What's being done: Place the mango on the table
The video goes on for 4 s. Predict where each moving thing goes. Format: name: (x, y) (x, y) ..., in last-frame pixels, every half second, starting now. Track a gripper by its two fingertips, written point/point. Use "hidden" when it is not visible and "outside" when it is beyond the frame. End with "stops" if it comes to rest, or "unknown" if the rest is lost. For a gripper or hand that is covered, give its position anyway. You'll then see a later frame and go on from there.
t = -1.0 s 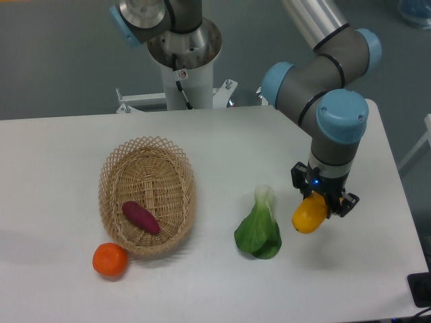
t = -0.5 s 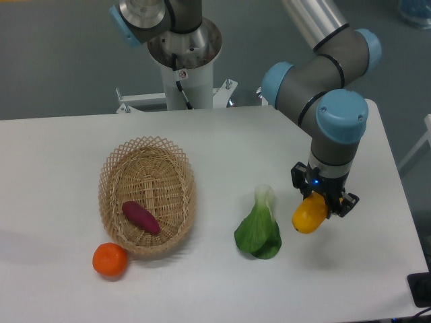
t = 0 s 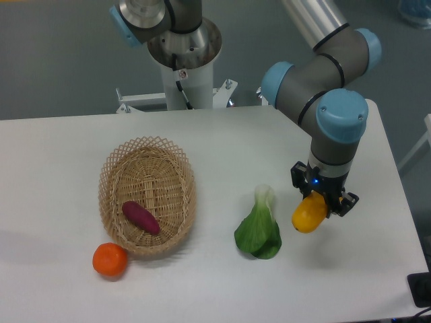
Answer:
yellow mango: (313, 211) (304, 194) (287, 180) (269, 167) (253, 157) (251, 163) stops
gripper: (328, 215)/(309, 202) (320, 201)/(301, 188) (300, 186)/(286, 171) (278, 172)/(267, 158) (260, 162)/(249, 147) (258, 166)/(242, 142) (267, 170)/(249, 145) (288, 179)/(266, 154) (309, 189)/(285, 161)

